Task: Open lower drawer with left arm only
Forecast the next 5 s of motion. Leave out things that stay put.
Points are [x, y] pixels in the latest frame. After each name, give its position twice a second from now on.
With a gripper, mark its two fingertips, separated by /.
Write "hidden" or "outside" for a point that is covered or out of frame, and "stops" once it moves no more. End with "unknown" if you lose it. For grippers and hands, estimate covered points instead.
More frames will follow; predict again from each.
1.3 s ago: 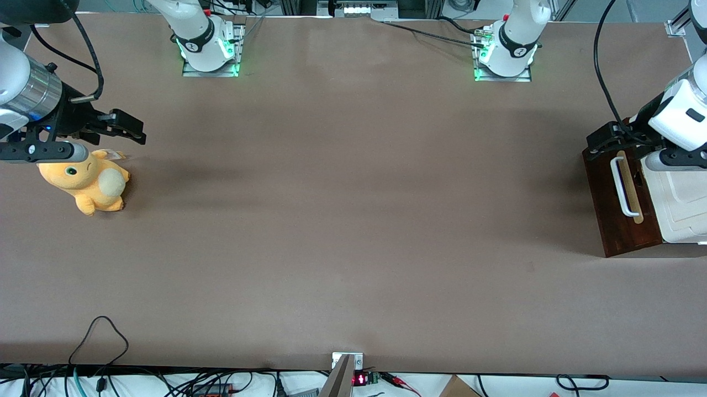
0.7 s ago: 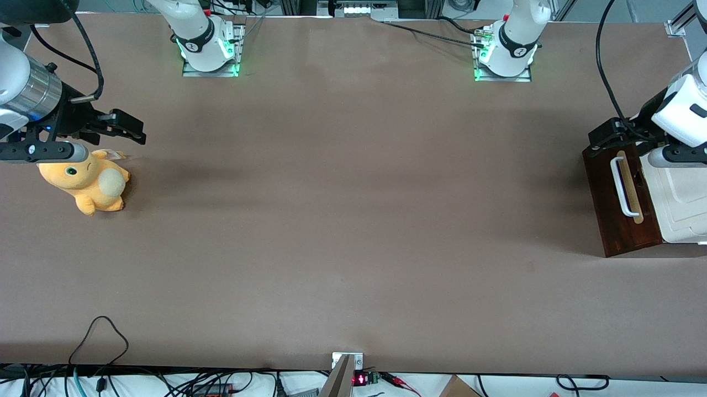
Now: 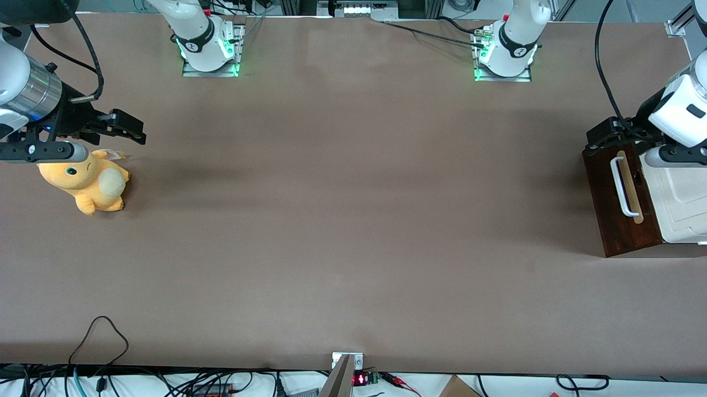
gripper: [588, 151]/[634, 151] [579, 161]/[628, 155] [577, 165]/[614, 152] [587, 174]/[618, 166] [610, 181]/[639, 175] [612, 181]/[636, 177] [614, 183]/[633, 180] [616, 183]/[630, 181] [619, 183]/[632, 181] stops

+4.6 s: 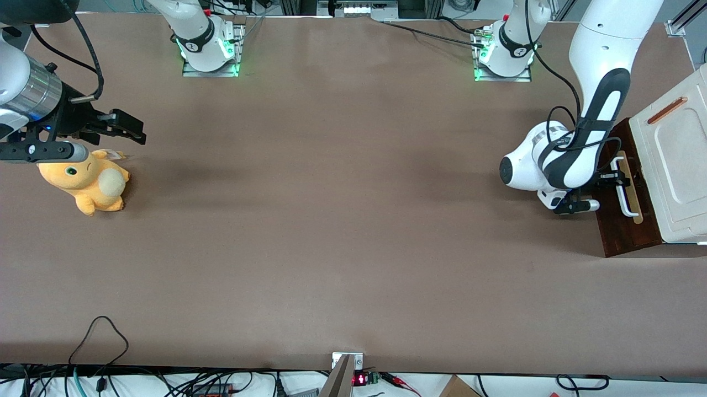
wooden drawer with white handle: [673, 187] [670, 187] [653, 188] [621, 189] [606, 190] stops
gripper: [623, 183]/[629, 182] [621, 184]/[628, 183] [604, 186]/[610, 185] [566, 190]/[572, 188] [553, 191]/[559, 190] [560, 191]/[566, 190] [556, 194]/[572, 192] [546, 196]/[575, 191] [534, 194]/[571, 181] [554, 174]/[599, 164] [586, 148]/[633, 147]

